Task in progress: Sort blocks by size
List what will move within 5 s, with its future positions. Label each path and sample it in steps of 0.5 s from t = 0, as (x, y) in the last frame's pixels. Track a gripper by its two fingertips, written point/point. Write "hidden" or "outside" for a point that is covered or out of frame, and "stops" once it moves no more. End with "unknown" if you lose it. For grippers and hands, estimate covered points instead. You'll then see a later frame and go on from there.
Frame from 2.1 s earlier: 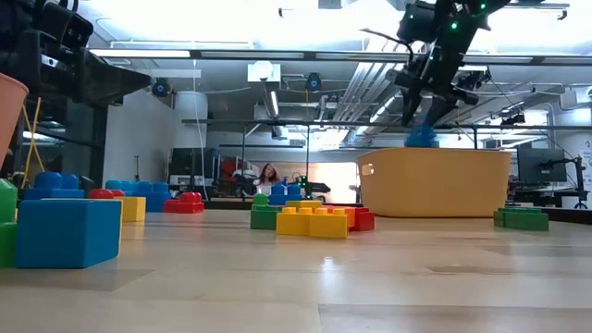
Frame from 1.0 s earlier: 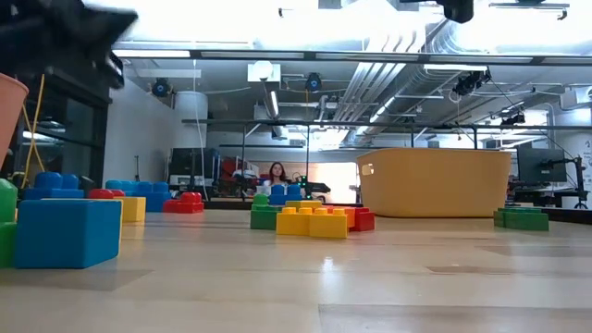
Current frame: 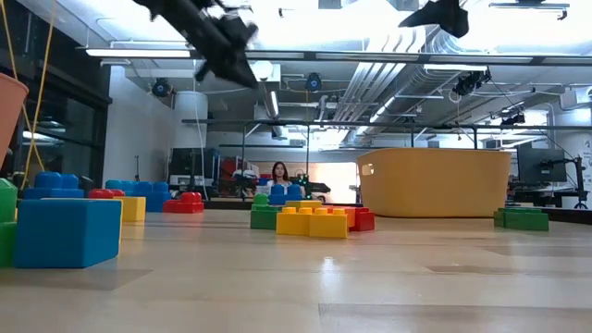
blue studded block: (286, 198) (286, 198) (284, 198) (283, 198) (284, 193) (295, 121) hidden hidden hidden hidden hidden
robot's left gripper: (256, 90)/(258, 89) (295, 151)/(305, 147) (281, 185)/(286, 187) (272, 199)/(275, 202) (272, 199)/(273, 200) (294, 116)/(297, 114) (371, 105)/(376, 101) (371, 119)/(390, 111) (235, 108)/(255, 110) (131, 136)/(154, 141) (103, 167)/(128, 173)
robot's right gripper: outside/(396, 27) (387, 3)/(398, 36) (374, 27)/(388, 58) (372, 30)/(387, 62) (372, 30)/(387, 61) outside/(367, 17) outside outside outside outside outside

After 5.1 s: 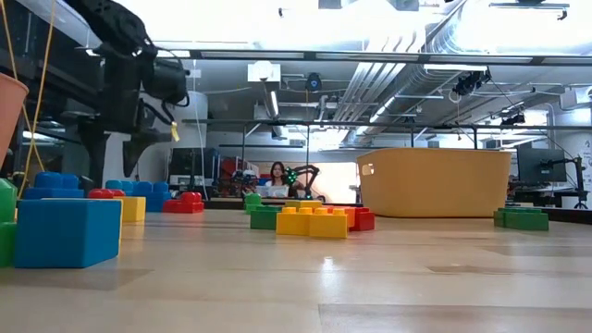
long light blue studded block: (126, 195) (126, 195) (126, 195) (125, 192) (129, 179) (170, 131) (291, 98) (371, 96) hidden hidden hidden
robot's left gripper: (101, 171)/(125, 176) (100, 188)/(126, 192) (103, 190)/(127, 195) (103, 200)/(123, 205) (100, 182)/(109, 184) (164, 135)/(172, 131) (289, 117)/(295, 108) (381, 111)/(387, 104) (376, 119)/(397, 103) (264, 122)/(286, 116) (150, 135)/(159, 140)
robot's right gripper: outside outside outside outside outside outside outside outside outside outside outside/(383, 3)

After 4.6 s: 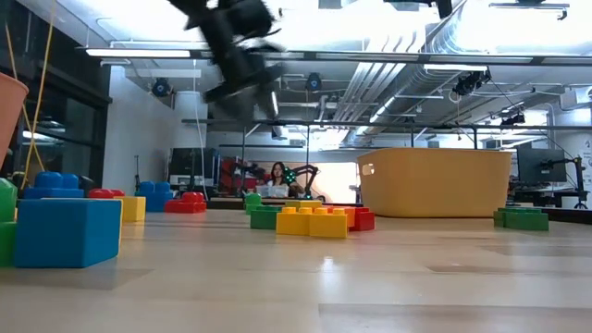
salmon plastic bucket: (6, 134) (6, 134) (6, 134) (7, 135) (9, 136) (9, 136) (9, 136) (9, 136) (9, 136) (14, 140) (26, 148)
robot's left gripper: (245, 128)/(268, 124) (149, 138)/(153, 143) (158, 167)/(144, 166) (157, 182)/(142, 183) (156, 179)/(141, 180) (168, 167)/(161, 168) (172, 176)/(162, 182) (169, 166)/(159, 175) (188, 171)/(181, 180) (167, 184)/(154, 190) (161, 188)/(150, 193)
robot's right gripper: outside outside/(382, 2) outside/(382, 2) outside/(382, 3) outside/(383, 3) outside/(385, 9) outside/(385, 9) outside/(385, 11) outside/(386, 14) stops

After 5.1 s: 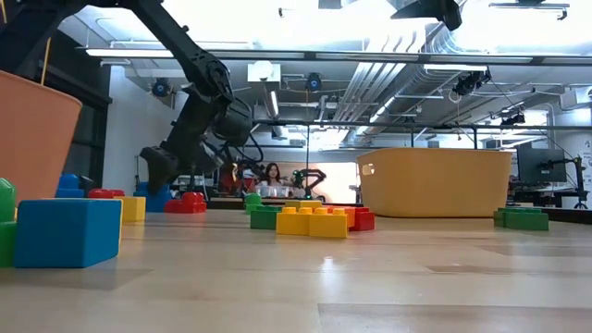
blue studded block: (153, 197) (147, 196) (183, 160) (214, 93) (373, 175) (518, 208) (530, 210) stops
robot's left gripper: (162, 188)/(151, 193) (156, 188)/(153, 190) (189, 145)/(189, 146) (151, 33)/(151, 33) (87, 28)/(87, 28) (119, 30)/(119, 30) (115, 28)/(115, 28) (127, 50)/(129, 45) (95, 130)/(121, 128) (59, 179)/(97, 180) (46, 196)/(84, 197)
robot's right gripper: outside/(388, 18) outside/(388, 18) outside/(388, 18) outside/(391, 24) (385, 5)/(398, 34) (402, 10)/(414, 41) stops

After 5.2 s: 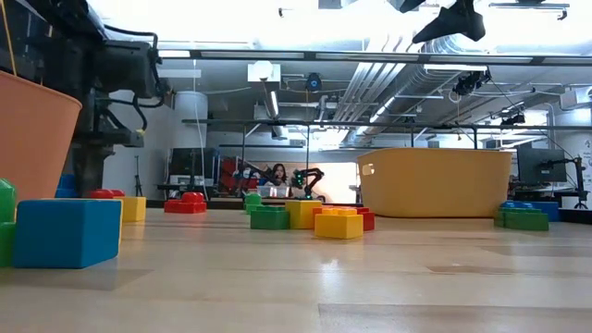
blue studded block: (55, 196) (125, 155) (81, 58) hidden hidden hidden hidden hidden hidden hidden hidden
green studded block: (3, 224) (3, 224) (3, 224) (3, 224) (3, 224) (3, 224) (3, 224) (3, 224) (3, 224) (30, 209) (97, 171)
blue cube: (68, 233) (68, 233) (68, 233) (68, 233) (68, 233) (68, 233) (68, 233) (68, 233) (68, 233) (84, 234) (122, 235)
yellow cube: (88, 228) (88, 228) (88, 228) (88, 228) (88, 228) (88, 228) (88, 228) (97, 227) (122, 226) (154, 225) (195, 225)
yellow cube: (130, 209) (149, 209) (157, 209) stops
red studded block: (105, 204) (129, 205) (138, 205) stops
robot's left gripper: (52, 201)/(77, 201) (131, 164)/(141, 162) (154, 63)/(162, 54) outside outside (80, 80)/outside (4, 166)/outside outside (11, 233)/outside (17, 266)/outside (98, 210)/(81, 212)
robot's right gripper: (401, 14)/(413, 42) (401, 13)/(413, 42) (401, 13)/(413, 42) (400, 15)/(413, 42) (400, 15)/(413, 42) (403, 13)/(414, 42) (410, 20)/(420, 47) stops

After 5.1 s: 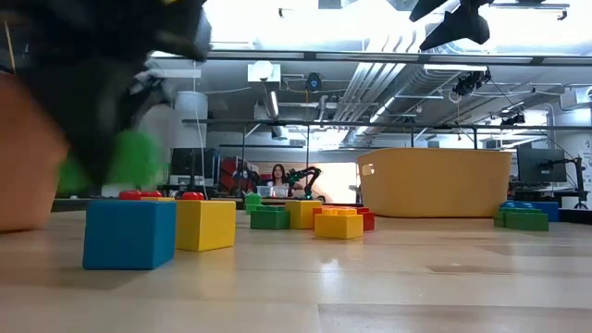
green studded block: (111, 164) (183, 48) hidden hidden hidden hidden hidden hidden hidden hidden (264, 12)
robot's left gripper: (131, 181)/(119, 182) (185, 63)/(189, 57) outside outside (144, 95)/(160, 85) (99, 51)/(101, 20) outside outside outside outside (202, 4)/outside
robot's right gripper: (411, 22)/(421, 49) (406, 20)/(416, 46) (405, 19)/(415, 45) (404, 19)/(416, 45) (404, 18)/(416, 45) (405, 18)/(416, 45) (405, 18)/(416, 45) (403, 17)/(416, 45) (403, 17)/(416, 45) (403, 17)/(416, 45) outside/(409, 29)

